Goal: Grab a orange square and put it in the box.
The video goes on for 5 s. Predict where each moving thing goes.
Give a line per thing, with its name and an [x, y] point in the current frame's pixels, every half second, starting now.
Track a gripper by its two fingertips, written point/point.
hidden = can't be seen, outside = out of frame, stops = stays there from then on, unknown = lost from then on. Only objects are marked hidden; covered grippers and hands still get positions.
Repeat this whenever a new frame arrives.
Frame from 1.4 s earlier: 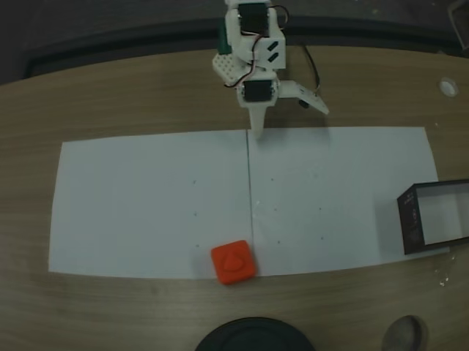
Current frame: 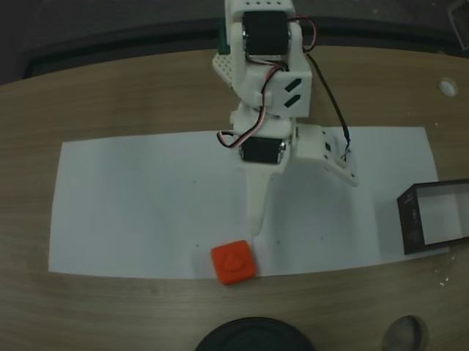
orange cube: [233, 263] [233, 263] [233, 263] [233, 263] [233, 263] [251, 257] [339, 231] [422, 182] [467, 153] [466, 168] [465, 181]
gripper: [266, 215]/[274, 185] [239, 280]/[253, 239] [236, 287]/[251, 247] [251, 268]/[263, 225] [237, 268]/[252, 227] [240, 276]/[253, 237] [257, 280]/[261, 252] outside/[454, 150] outside/[464, 154] outside/[462, 168] outside/[460, 182]

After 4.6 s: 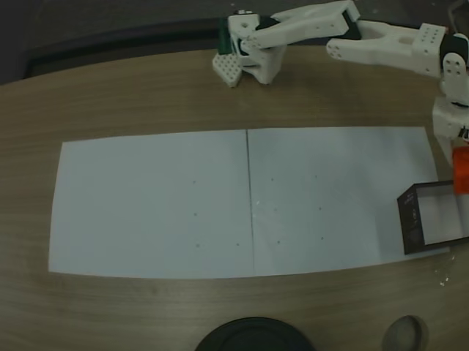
orange cube: [466, 170] [465, 184] [466, 178] [445, 208] stops
gripper: outside/[462, 168] outside/[460, 182] outside/[460, 174] outside/[451, 180] [423, 157]/[419, 157] outside outside outside [259, 80]/[259, 80] [255, 155]/[255, 155] [259, 149]/[259, 149]

